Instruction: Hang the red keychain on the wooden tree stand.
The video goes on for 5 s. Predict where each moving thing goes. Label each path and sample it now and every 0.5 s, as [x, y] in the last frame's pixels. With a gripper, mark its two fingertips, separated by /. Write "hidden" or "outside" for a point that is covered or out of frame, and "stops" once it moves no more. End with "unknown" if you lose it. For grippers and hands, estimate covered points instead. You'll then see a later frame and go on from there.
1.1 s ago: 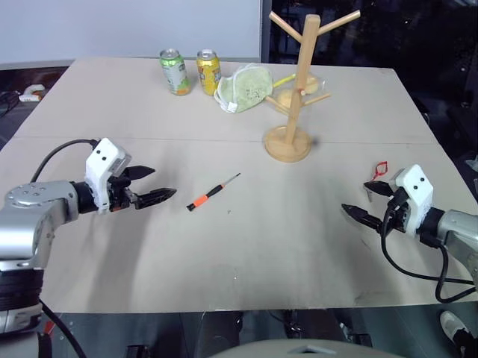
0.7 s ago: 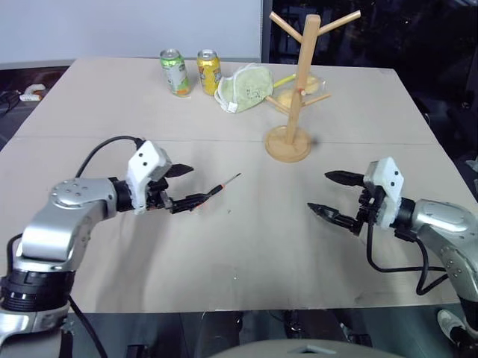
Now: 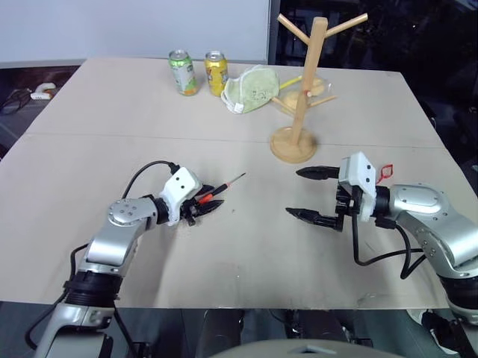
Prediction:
orange and black screwdriver: [218, 191] [204, 185] [138, 142] [125, 154] hidden hidden [129, 155] [129, 155] [129, 155] hidden hidden
red keychain: [380, 181] [378, 181] [380, 181] [380, 181] [380, 181] [380, 181] [382, 182] [384, 182] [365, 171] [320, 134] [310, 103]
left gripper: [214, 188]/[224, 201] [202, 185]/[204, 189] [137, 146]/[141, 148] [119, 157]/[129, 159] [177, 143]/[192, 159] [238, 131]/[254, 161] [282, 138]/[289, 175] [285, 140]/[290, 178] [274, 137]/[282, 172] [247, 118]/[264, 146] [237, 113]/[257, 139]
right gripper: [285, 208]/[296, 172] [284, 208]/[295, 171] [277, 206]/[287, 166] [280, 202]/[292, 164] [323, 194]/[350, 173] [363, 186]/[403, 181] [370, 178]/[402, 181] [380, 178]/[390, 179] [365, 170]/[370, 169] [324, 135]/[329, 131] [312, 104]/[319, 98]

